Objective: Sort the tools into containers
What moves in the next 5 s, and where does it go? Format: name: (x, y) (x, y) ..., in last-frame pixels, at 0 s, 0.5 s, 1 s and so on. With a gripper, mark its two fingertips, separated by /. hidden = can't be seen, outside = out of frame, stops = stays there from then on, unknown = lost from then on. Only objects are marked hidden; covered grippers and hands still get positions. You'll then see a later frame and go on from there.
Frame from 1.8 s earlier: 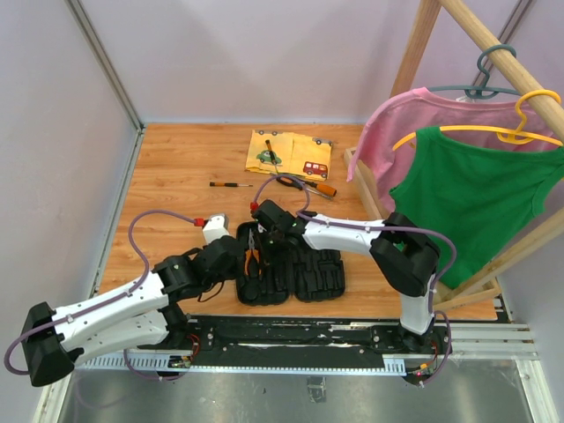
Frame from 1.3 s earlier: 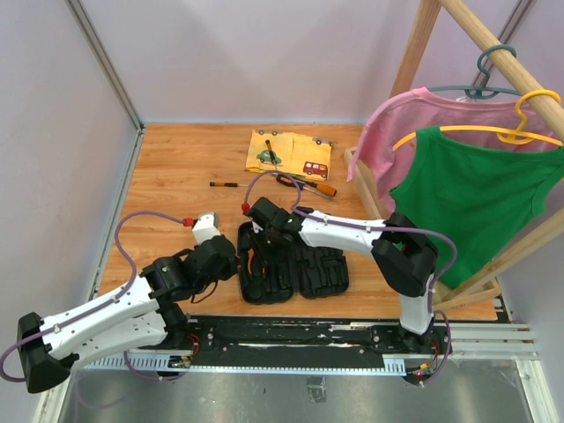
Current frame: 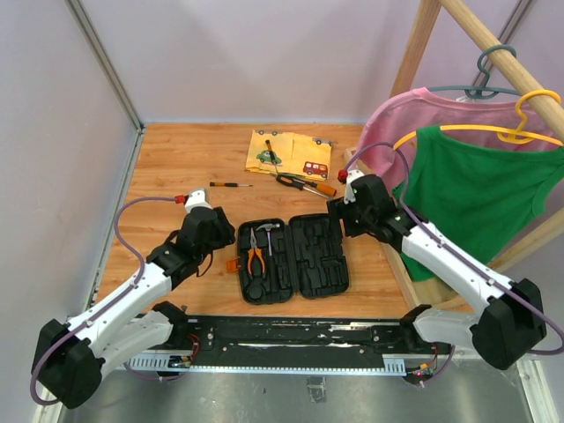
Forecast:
black-handled screwdriver: (301, 187) (301, 187) (301, 187) (301, 187) (301, 189) (300, 191) (304, 183) (318, 180) (320, 204) (314, 216) (310, 226)
robot's left gripper: (218, 231)/(233, 227) (218, 232)/(233, 228) (221, 229)/(237, 227) (222, 228)/(238, 227) (222, 229)/(239, 228) (223, 230)/(239, 229) (223, 229)/(240, 228) (224, 230)/(240, 229) (226, 231)/(242, 230) stops
robot's right gripper: (330, 229)/(350, 222) (312, 198)/(328, 191) (297, 184)/(309, 175) (291, 187)/(300, 178) (291, 192)/(299, 184) (289, 194)/(292, 190) (292, 186)/(295, 182) (304, 154)/(309, 150) (312, 194)/(318, 191) (306, 214)/(311, 213) (299, 215)/(303, 211)

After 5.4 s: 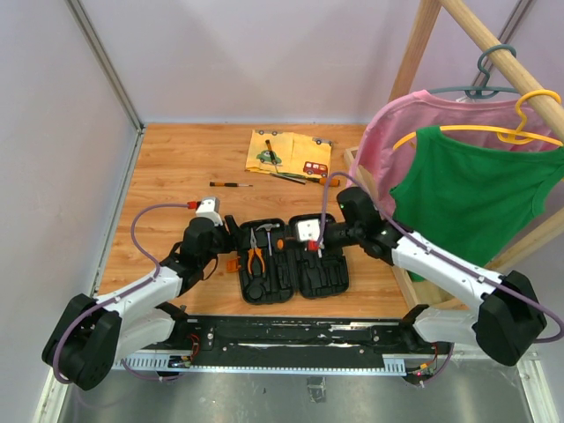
black-handled screwdriver: (310, 241) (315, 260) (318, 270) (318, 271) (318, 271) (319, 270) (323, 267) (322, 265) (318, 261) (297, 243) (291, 235)
robot's left gripper: (229, 233)/(244, 232) (229, 233)/(244, 232) (229, 232)/(245, 231) (229, 231)/(245, 230) (229, 228)/(246, 228) (264, 245)/(284, 251) (294, 261)/(314, 276) (301, 272)/(312, 283) (301, 270)/(309, 277) (282, 260)/(290, 264) (281, 255)/(288, 258)
robot's right gripper: (299, 248)/(298, 241) (309, 271)/(306, 266) (310, 273)/(304, 264) (305, 267)/(298, 254) (316, 255)/(324, 242) (342, 247)/(358, 246) (355, 252)/(368, 257) (354, 255)/(367, 261) (356, 249)/(372, 255) (349, 233)/(364, 233) (315, 232)/(323, 229)

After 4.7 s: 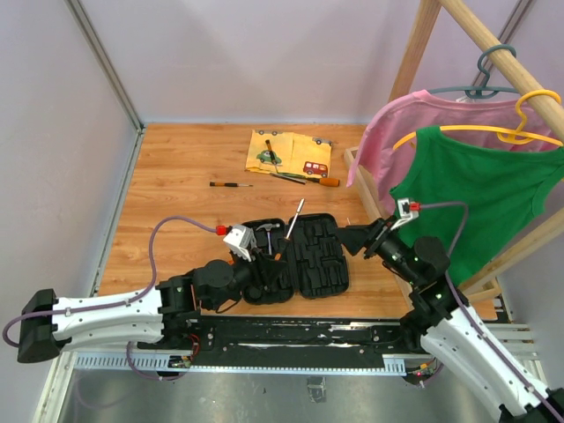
black-handled screwdriver: (288, 235) (293, 234) (302, 239) (308, 245) (314, 252) (311, 254) (307, 257) (304, 260) stops
robot's left gripper: (278, 258)/(286, 261) (286, 256)/(292, 260) (294, 262)/(300, 266) (293, 262)/(299, 266) (284, 261)/(298, 266) (276, 262)/(292, 266) (272, 263)/(288, 266) (272, 264)/(288, 267) (264, 266)/(282, 268) (265, 268)/(280, 267) (280, 255)/(293, 254)
robot's right gripper: (334, 228)/(345, 226) (304, 232)/(312, 227) (300, 222)/(306, 220) (299, 222)/(299, 222) (313, 233)/(314, 233) (310, 235)/(311, 234) (300, 240)/(301, 240) (295, 245)/(300, 244) (297, 240)/(303, 239) (301, 251)/(306, 250) (300, 255)/(304, 254)

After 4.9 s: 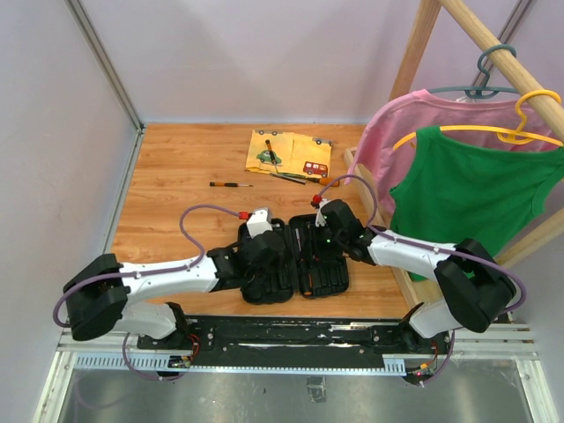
robot's left gripper: (278, 254)/(292, 253) (281, 258)/(291, 257) (289, 256)/(292, 255) (290, 256)/(293, 255) (292, 257)/(294, 256) (292, 257)/(294, 256) (285, 256)/(290, 256) (282, 255)/(287, 255) (304, 236)/(311, 237) stops
robot's right gripper: (300, 255)/(304, 254) (300, 256)/(304, 255) (299, 257)/(304, 256) (302, 258)/(304, 258) (301, 262)/(303, 261) (302, 260)/(309, 257) (314, 266)/(321, 264) (315, 264)/(323, 263) (311, 272)/(318, 272) stops

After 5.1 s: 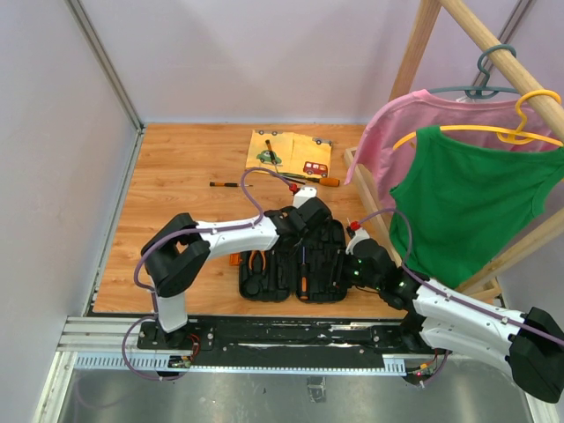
robot's right gripper: (315, 274)/(321, 274) (315, 275)/(321, 275) (313, 278)/(319, 278) (307, 280)/(314, 280) (303, 281)/(310, 281) (304, 282)/(310, 282) (303, 280)/(309, 280) (303, 280)/(308, 280) (300, 278)/(305, 278) (300, 277)/(305, 277) (305, 277)/(310, 277)

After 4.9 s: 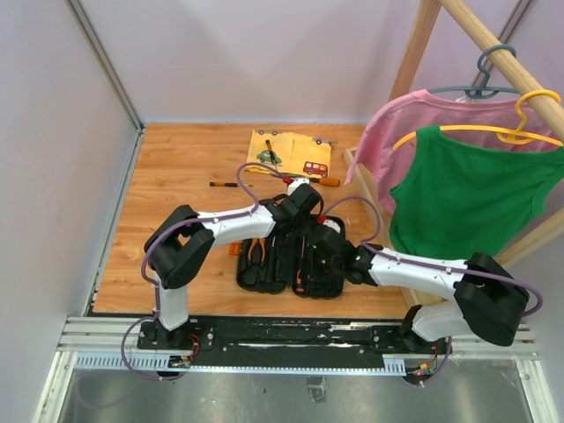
black tool case: (291, 253) (293, 251) (295, 248) (295, 245) (295, 242) (298, 247) (301, 256) (301, 258) (299, 259) (283, 263) (279, 263)
black-handled screwdriver: (302, 258) (304, 257) (306, 254) (305, 251) (304, 249) (308, 254) (311, 261) (311, 262) (308, 263) (294, 267) (290, 269)
orange-handled pliers: (257, 241) (259, 239) (262, 234) (263, 229) (264, 224) (264, 234) (264, 252) (264, 256) (262, 256) (250, 251) (247, 249)
small claw hammer: (273, 245) (275, 243) (278, 240) (279, 236) (279, 232) (279, 240) (279, 252) (279, 255) (277, 255) (265, 255) (262, 255)
robot's left gripper: (304, 231)/(305, 231) (304, 230)/(305, 230) (308, 229)/(308, 229) (309, 228)/(310, 228) (310, 226)/(311, 226) (308, 232)/(309, 232) (304, 240)/(304, 240) (301, 228)/(302, 228) (269, 245)/(271, 245) (265, 245)/(269, 245) (274, 265)/(279, 266)
robot's right gripper: (304, 276)/(309, 276) (307, 276)/(311, 276) (307, 273)/(311, 273) (306, 271)/(310, 271) (300, 268)/(304, 268) (316, 277)/(317, 277) (342, 285)/(346, 285) (354, 258)/(367, 258) (340, 273)/(352, 273) (320, 293)/(333, 291) (333, 270)/(348, 269)

